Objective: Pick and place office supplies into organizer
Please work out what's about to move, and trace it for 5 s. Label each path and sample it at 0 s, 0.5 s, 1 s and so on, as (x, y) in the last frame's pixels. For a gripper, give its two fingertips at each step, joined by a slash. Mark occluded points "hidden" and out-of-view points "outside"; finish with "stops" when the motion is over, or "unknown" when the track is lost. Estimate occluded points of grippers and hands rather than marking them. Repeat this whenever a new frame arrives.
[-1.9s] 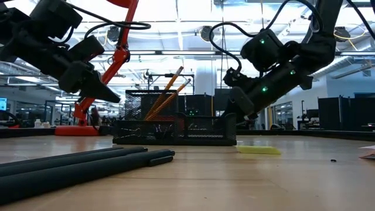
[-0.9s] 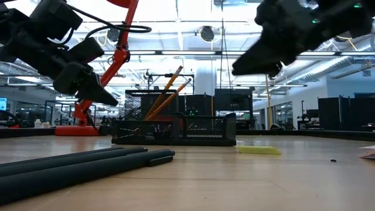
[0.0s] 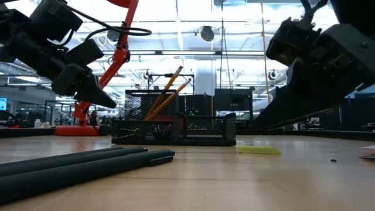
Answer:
yellow eraser: (258, 150) (258, 150) (258, 150) (230, 127) (202, 104) (175, 81) (168, 95) (162, 108) (157, 117) (154, 122) (151, 126)
robot's right gripper: (251, 143)/(248, 145) (252, 175)/(252, 167) (251, 172)/(250, 170) (228, 100)/(227, 101) (215, 96)/(216, 96) (168, 90)/(169, 90) (141, 108)/(143, 107) (153, 120)/(155, 118) (153, 122)/(156, 120) (152, 123)/(156, 120) (149, 56)/(150, 56)

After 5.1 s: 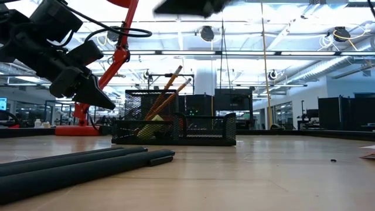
robot's left gripper: (115, 108)/(115, 109) (115, 108)/(115, 108) (115, 108)/(115, 108) (117, 106)/(116, 106) (117, 106)/(116, 107) (115, 108)/(114, 109) (125, 94)/(124, 94) (120, 98)/(119, 98) (49, 57)/(44, 54) outside outside
robot's right gripper: (156, 23)/(156, 24) outside (246, 50)/(246, 50) (255, 68)/(255, 68) (265, 68)/(265, 68) (291, 43)/(291, 43) (292, 38)/(292, 38) (286, 44)/(286, 44) (285, 47)/(285, 47) (286, 41)/(286, 41) (287, 34)/(287, 34)

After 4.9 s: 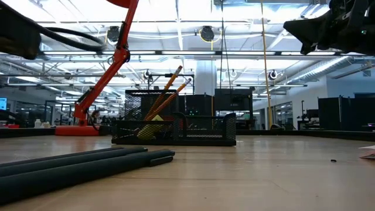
black pen: hidden hidden hidden hidden (30, 99) (95, 70) (161, 54) (164, 89) (157, 98) (154, 104) (152, 109)
robot's left gripper: outside outside outside outside (21, 140)/(17, 140) (147, 21)/(146, 21) (191, 22)/(191, 22) (192, 61)/(192, 61) (182, 76)/(182, 76) (179, 83)/(179, 83) (178, 85)/(178, 85)

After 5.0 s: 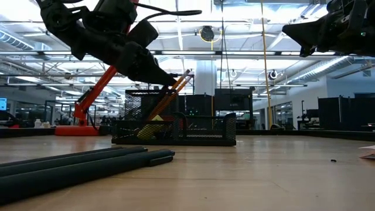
black pen: (62, 158) (62, 158) (62, 158) (62, 158) (61, 158) (55, 157) (37, 154) (22, 151) (13, 149) stops
black pen: (71, 162) (71, 162) (71, 162) (71, 162) (70, 162) (63, 160) (48, 156) (39, 153) (33, 152) stops
black pen: (83, 172) (83, 172) (83, 172) (83, 172) (78, 171) (64, 166) (45, 162) (28, 157) (18, 155) stops
robot's left gripper: (178, 85)/(178, 85) (164, 45)/(164, 43) (128, 18)/(127, 16) (148, 104)/(148, 104) (139, 173)/(138, 174) (50, 209)/(48, 210) outside outside outside (32, 103)/(31, 103) (26, 124)/(9, 128)

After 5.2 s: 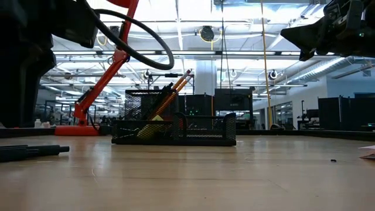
black pen: (13, 149) (13, 149) (13, 149) (13, 149) (13, 149) (12, 149) (13, 148) (22, 147) (49, 136) (98, 99) (146, 63)
robot's left gripper: (27, 125)/(14, 128) (10, 146)/outside (10, 138)/outside (17, 129)/(20, 130) (19, 138)/(21, 138) outside (4, 165)/outside (42, 155)/(39, 156) (80, 140)/(79, 140) (148, 98)/(148, 98) outside

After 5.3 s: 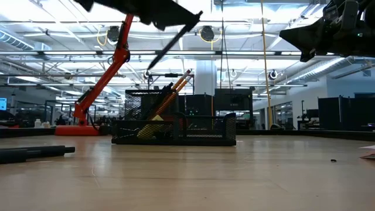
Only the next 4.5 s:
black pen: (152, 109) (152, 109) (152, 109) (152, 109) (152, 109) (152, 109) (155, 109) (158, 110) (159, 110) (161, 110)
black pen: (175, 40) (167, 60) (161, 75) (159, 78) (154, 87) (154, 93) (154, 101) (155, 107) (157, 108) (158, 110)
robot's left gripper: (197, 19)/(196, 18) (180, 51)/(179, 50) (178, 54)/(178, 53) (178, 55)/(178, 54) (176, 66)/(176, 66) (176, 69)/(177, 68) (183, 84)/(183, 84) (182, 87)/(184, 87) (183, 81)/(185, 82) (167, 59)/(166, 61)

